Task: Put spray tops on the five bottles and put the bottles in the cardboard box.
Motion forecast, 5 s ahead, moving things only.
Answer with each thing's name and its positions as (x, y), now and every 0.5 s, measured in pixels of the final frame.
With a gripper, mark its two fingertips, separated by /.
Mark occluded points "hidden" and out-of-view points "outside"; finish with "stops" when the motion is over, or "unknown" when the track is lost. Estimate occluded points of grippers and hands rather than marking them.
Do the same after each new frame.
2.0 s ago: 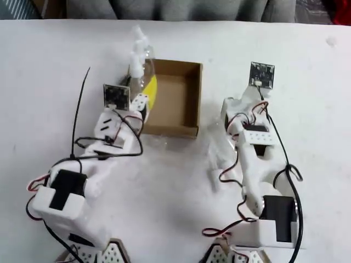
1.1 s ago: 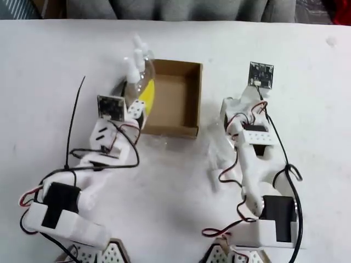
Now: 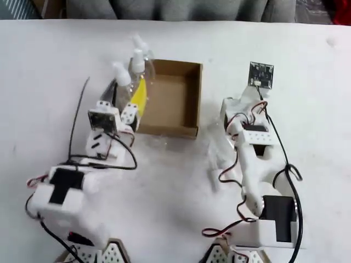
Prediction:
clear spray bottle: (124, 91) (126, 99) (127, 99) (128, 99) (129, 100) stops
left gripper: (116, 78)/(143, 78) (117, 87)/(145, 86) (119, 88)/(146, 88) (120, 89)/(146, 88) (122, 90)/(151, 93) (119, 91)/(151, 95) (117, 91)/(151, 97) (102, 105)/(138, 109) (92, 112)/(129, 113) (87, 111)/(123, 111) (85, 106)/(122, 106)
right gripper: (247, 118)/(235, 116) (246, 118)/(234, 116) (243, 118)/(231, 117) (243, 118)/(231, 117) (243, 118)/(231, 117) (243, 118)/(231, 117) (243, 118)/(231, 117) (241, 118)/(229, 117) stops

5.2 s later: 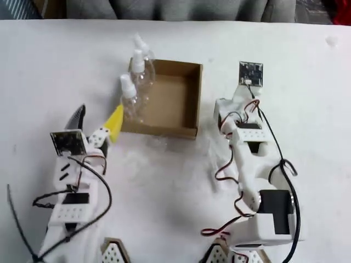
left gripper: (84, 104)/(122, 104) (84, 116)/(123, 116) (86, 129)/(124, 129) (97, 155)/(131, 156) (96, 156)/(132, 157) (95, 157)/(131, 157) (97, 159)/(117, 158) (98, 160)/(108, 158) (97, 160)/(106, 159) (96, 160)/(104, 159) (95, 160)/(103, 159)
right gripper: (240, 118)/(228, 118) (240, 118)/(228, 118) (240, 118)/(228, 118) (240, 118)/(228, 118) (242, 118)/(229, 118) (246, 123)/(232, 122) (244, 133)/(230, 138) (230, 139)/(219, 148) (210, 141)/(202, 154) (190, 143)/(185, 160) (179, 142)/(176, 163)

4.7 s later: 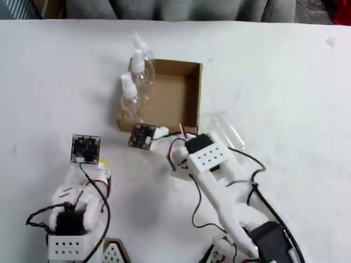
clear bottle without top: (180, 145) (180, 146) (215, 148) (267, 154) (282, 168) (272, 170) hidden hidden hidden (265, 171) (265, 171)
right gripper: (182, 144)/(178, 162) (178, 142)/(175, 160) (215, 145)/(208, 157) (270, 152)/(258, 160) (287, 165)/(274, 169) (277, 166)/(261, 172) (262, 161)/(247, 170) (248, 157)/(232, 168) (234, 154)/(219, 167) (227, 155)/(211, 167) (225, 158)/(208, 168)

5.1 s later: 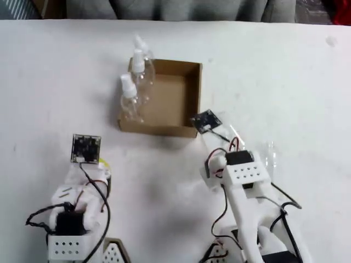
clear spray bottle: (214, 155) (214, 155) (214, 155) (211, 155) (208, 155) (189, 148) (170, 142) (146, 145) (133, 148) stops
right gripper: (225, 159)/(207, 169) (225, 158)/(207, 169) (223, 162)/(206, 172) (220, 163)/(205, 172) (217, 163)/(205, 170) (200, 157)/(189, 165) (183, 151)/(173, 161) (164, 157)/(155, 167) (156, 161)/(148, 175) (191, 166)/(181, 178) (249, 177)/(236, 180)

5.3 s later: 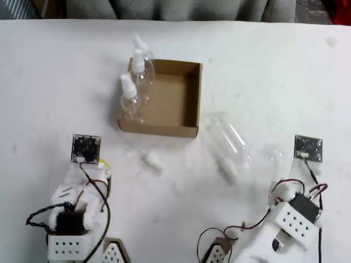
clear spray bottle: (133, 146) (133, 146) (133, 146) (133, 146) (133, 146) (133, 146) (133, 146) (130, 153) (92, 151) (70, 152) (71, 154)
left gripper: (95, 160)/(103, 159) (99, 156)/(103, 161) (123, 162)/(126, 168) (132, 156)/(133, 171) (136, 150)/(132, 177) (142, 148)/(137, 174) (147, 147)/(142, 171) (139, 151)/(144, 173) (94, 144)/(109, 152) (68, 136)/(84, 135) (64, 134)/(88, 130)

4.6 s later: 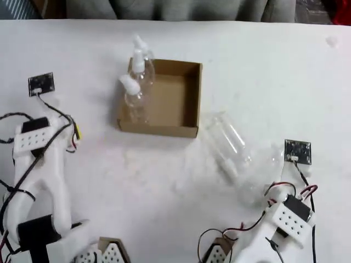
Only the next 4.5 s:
clear spray bottle: (67, 152) (72, 155) (72, 155) (72, 156) (74, 156) stops
left gripper: (65, 134)/(80, 133) (64, 134)/(90, 129) (64, 136)/(92, 133) (67, 139)/(97, 140) (66, 152)/(95, 150) (66, 164)/(94, 160) stops
right gripper: (277, 184)/(262, 182) (277, 184)/(262, 182) (277, 184)/(262, 182) (277, 184)/(262, 182) (277, 184)/(262, 182) (277, 184)/(262, 182) (282, 181)/(267, 180) (278, 170)/(264, 173) (248, 164)/(235, 173) (235, 165)/(221, 176)

